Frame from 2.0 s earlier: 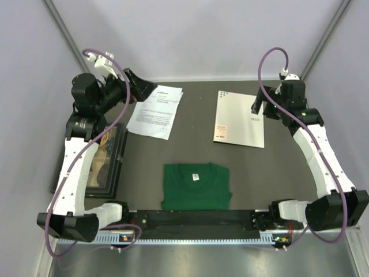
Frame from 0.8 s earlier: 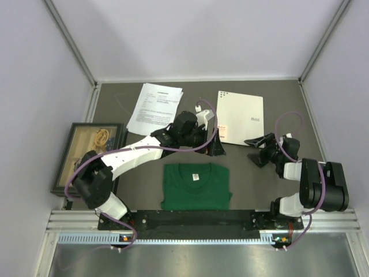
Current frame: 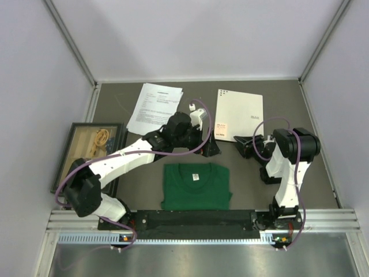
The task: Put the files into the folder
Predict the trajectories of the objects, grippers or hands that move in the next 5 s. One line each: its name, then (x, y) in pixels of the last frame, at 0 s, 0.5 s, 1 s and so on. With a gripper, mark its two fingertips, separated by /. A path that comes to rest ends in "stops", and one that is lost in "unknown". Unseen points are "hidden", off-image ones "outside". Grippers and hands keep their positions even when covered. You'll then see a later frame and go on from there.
white folder with black interior: (239, 116) (239, 114) (241, 111) (238, 110) (227, 112) (226, 114) (224, 116) (224, 117) (224, 117) (221, 118) (225, 121)
robot's left gripper: (207, 147)/(221, 152) (207, 148)/(221, 153) (203, 146)/(218, 150) (169, 136)/(188, 136) (145, 136)/(164, 130) (156, 129)/(173, 122) (165, 129)/(180, 123) (168, 129)/(182, 124) (169, 129)/(183, 124) (170, 129)/(184, 125) (174, 128)/(188, 124)
robot's right gripper: (235, 136)/(235, 141) (237, 139)/(237, 139) (242, 126)/(242, 126) (220, 129)/(220, 129) (212, 133)/(226, 128) (244, 114)/(257, 119) (262, 112)/(276, 119) (265, 114)/(278, 120) (261, 116)/(272, 122) (268, 122)/(268, 122) (276, 129)/(276, 129)

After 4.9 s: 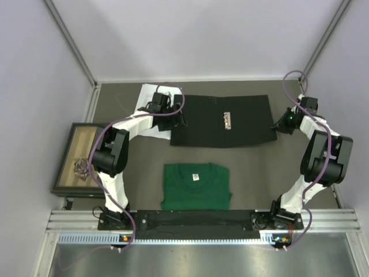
white folder with black interior: (224, 121) (235, 122) (235, 124) (235, 124) (235, 124) (235, 124) (235, 124) (233, 124) (226, 126) stops
robot's left gripper: (172, 129)/(186, 125) (184, 120)/(200, 117) (204, 115)/(212, 114) (225, 132)/(228, 131) (223, 133)/(225, 132) (225, 129)/(227, 129) (227, 129)/(229, 129) (227, 129)/(228, 129) (226, 129)/(226, 129) (223, 130)/(223, 130) (221, 131)/(222, 131)
robot's right gripper: (274, 128)/(274, 128) (280, 127)/(290, 133) (264, 122)/(271, 126) (243, 127)/(247, 130) (239, 128)/(240, 128) (238, 128)/(239, 128) (238, 129)/(238, 129) (237, 129)/(237, 129) (230, 131)/(230, 131) stops

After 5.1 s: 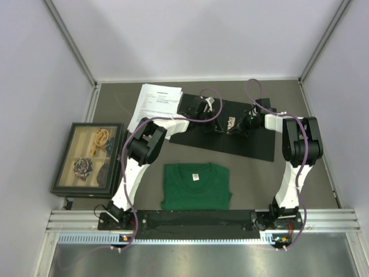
robot's left gripper: (221, 131)/(222, 131) (222, 131)/(222, 131) (222, 131)/(225, 131) (222, 132)/(224, 131) (221, 132)/(223, 131) (220, 133)/(224, 131) (216, 134)/(224, 132) (206, 125)/(218, 125) (198, 139)/(211, 139) (209, 141)/(216, 140) (226, 127)/(230, 126)
robot's right gripper: (229, 132)/(229, 132) (230, 134)/(230, 134) (230, 135)/(230, 135) (230, 135)/(230, 135) (230, 132)/(230, 132) (235, 136)/(235, 136) (226, 124)/(234, 128) (213, 120)/(221, 126) (214, 102)/(222, 107) (231, 106)/(242, 111) (239, 126)/(251, 133)

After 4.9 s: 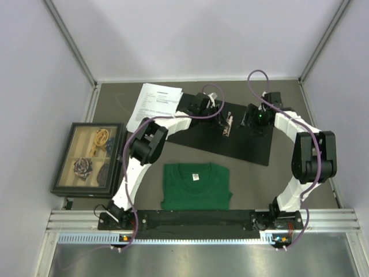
printed letter with heading: (155, 111) (155, 111) (155, 111) (155, 111) (155, 111) (155, 111) (154, 110) (155, 111) (159, 112) (221, 131) (250, 138)
robot's left gripper: (225, 127)/(229, 126) (231, 127)/(237, 124) (192, 115)/(199, 109) (157, 121)/(162, 113) (156, 124)/(160, 115) (156, 124)/(161, 115) (156, 124)/(161, 115) (156, 124)/(161, 115) (162, 107)/(173, 101) (188, 109)/(200, 105) (200, 127)/(211, 123)
robot's right gripper: (239, 127)/(251, 133) (239, 120)/(251, 127) (202, 107)/(213, 113) (168, 118)/(178, 123) (165, 115)/(173, 120) (165, 117)/(170, 121) (162, 114)/(165, 117) (163, 116)/(166, 118) (167, 115)/(167, 115) (242, 119)/(242, 119) (270, 148)/(270, 148)

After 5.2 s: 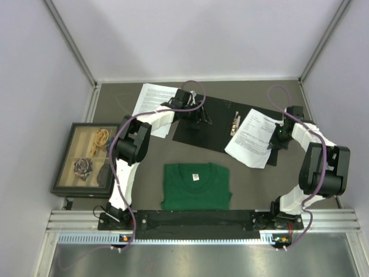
printed letter with heading: (253, 138) (254, 133) (251, 131) (252, 132) (253, 131) (254, 132) stops
robot's left gripper: (200, 127)/(211, 123) (200, 127)/(211, 123) (200, 127)/(211, 123) (201, 126)/(212, 122) (201, 126)/(212, 122) (190, 110)/(201, 103) (150, 113)/(159, 104) (146, 125)/(154, 116) stops
robot's right gripper: (269, 148)/(269, 148) (269, 136)/(269, 136) (268, 135)/(268, 135) (266, 135)/(266, 135) (265, 133)/(267, 133) (279, 118)/(294, 119) (182, 97)/(193, 97) (169, 114)/(177, 117) (169, 109)/(176, 113) (172, 99)/(178, 104) (171, 95)/(177, 100)

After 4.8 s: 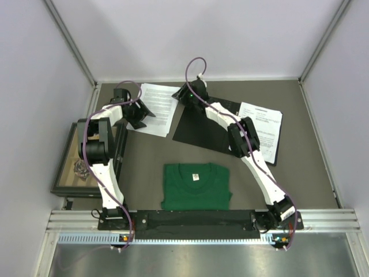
densely printed sheet: (154, 110) (153, 109) (152, 108) (152, 107) (153, 107) (152, 106) (152, 106) (160, 116) (161, 116) (164, 117) (167, 118)
robot's left gripper: (147, 125)/(155, 116) (147, 125)/(155, 116) (148, 125)/(155, 116) (149, 125)/(157, 116) (150, 125)/(157, 116) (150, 126)/(159, 116) (146, 121)/(157, 112) (153, 125)/(163, 117) (156, 127)/(164, 120) (157, 127)/(165, 120) (159, 117)/(170, 109)
robot's right gripper: (172, 96)/(178, 101) (172, 95)/(176, 99) (169, 98)/(172, 101) (168, 106)/(171, 109) (170, 106)/(170, 106) (171, 103)/(171, 103) (169, 97)/(169, 97) (179, 114)/(179, 114) (176, 113)/(177, 113) (176, 116)/(178, 117) (191, 112)/(191, 112)

